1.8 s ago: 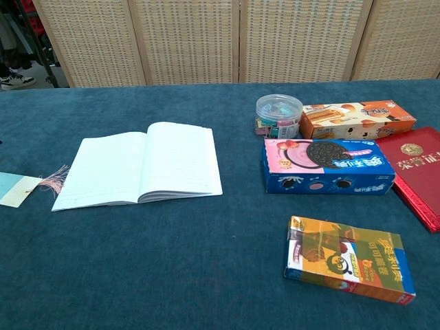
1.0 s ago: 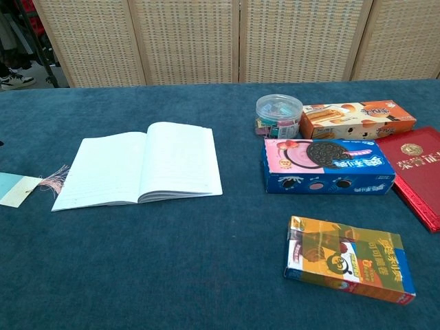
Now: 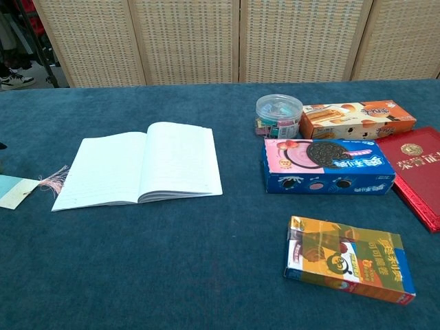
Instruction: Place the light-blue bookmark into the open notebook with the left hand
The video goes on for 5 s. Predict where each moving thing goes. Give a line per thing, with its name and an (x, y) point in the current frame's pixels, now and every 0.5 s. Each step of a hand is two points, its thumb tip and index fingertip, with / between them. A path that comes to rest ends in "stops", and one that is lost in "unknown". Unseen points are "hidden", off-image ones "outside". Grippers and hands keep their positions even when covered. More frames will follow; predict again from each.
light-blue bookmark with tassel: (3, 189) (3, 188) (4, 185) (6, 149) (25, 129) (64, 125) (81, 127) (86, 134) (87, 136) (82, 137) (89, 142)
five-fingered robot hand: (0, 192)/(1, 173) (0, 192)/(1, 172) (0, 188)/(2, 168) (0, 155)/(4, 133) (8, 138)/(41, 115) (46, 131)/(79, 108) (62, 133)/(97, 110) (66, 139)/(103, 117) (66, 140)/(104, 117) (61, 142)/(99, 121) (68, 143)/(105, 125)

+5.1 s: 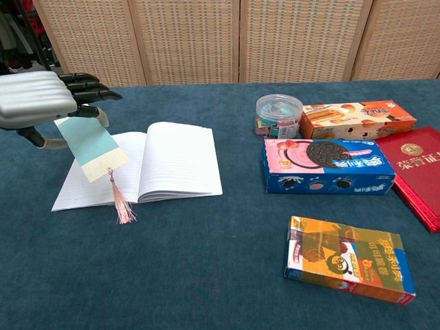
light-blue bookmark with tassel: (91, 143) (93, 150) (102, 153) (104, 153) (107, 155) (110, 155) (113, 158) (114, 164) stops
five-fingered robot hand: (70, 143)/(107, 126) (73, 148)/(109, 133) (80, 148)/(118, 135) (82, 146)/(121, 136) (86, 148)/(124, 139) (89, 146)/(127, 139) (85, 144)/(134, 130) (76, 143)/(135, 113) (75, 142)/(125, 111) (67, 136)/(113, 129) (58, 148)/(100, 145)

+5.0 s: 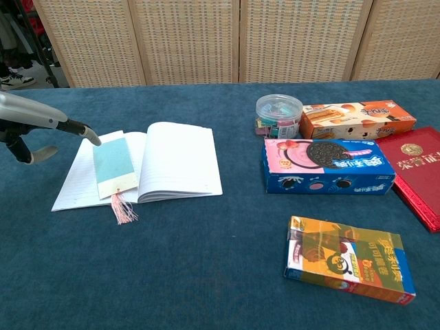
light-blue bookmark with tassel: (114, 164) (114, 164) (114, 164) (114, 164) (114, 164) (115, 164) (120, 164) (120, 164) (123, 164) (125, 166) (129, 167)
five-fingered robot hand: (58, 148)/(100, 145) (59, 154)/(97, 150) (62, 150)/(96, 146) (67, 151)/(100, 147) (73, 154)/(105, 150) (76, 157)/(108, 152) (85, 153)/(117, 148) (87, 155)/(120, 151) (93, 159)/(125, 153) (97, 161)/(129, 155) (99, 162)/(133, 155)

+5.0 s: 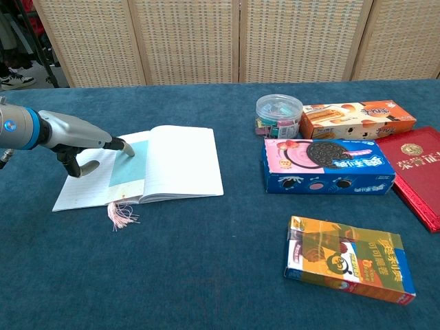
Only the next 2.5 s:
five-fingered robot hand: (99, 162)/(133, 155) (95, 163)/(129, 156) (97, 156)/(131, 150) (87, 126)/(124, 112) (5, 116)/(41, 60) outside

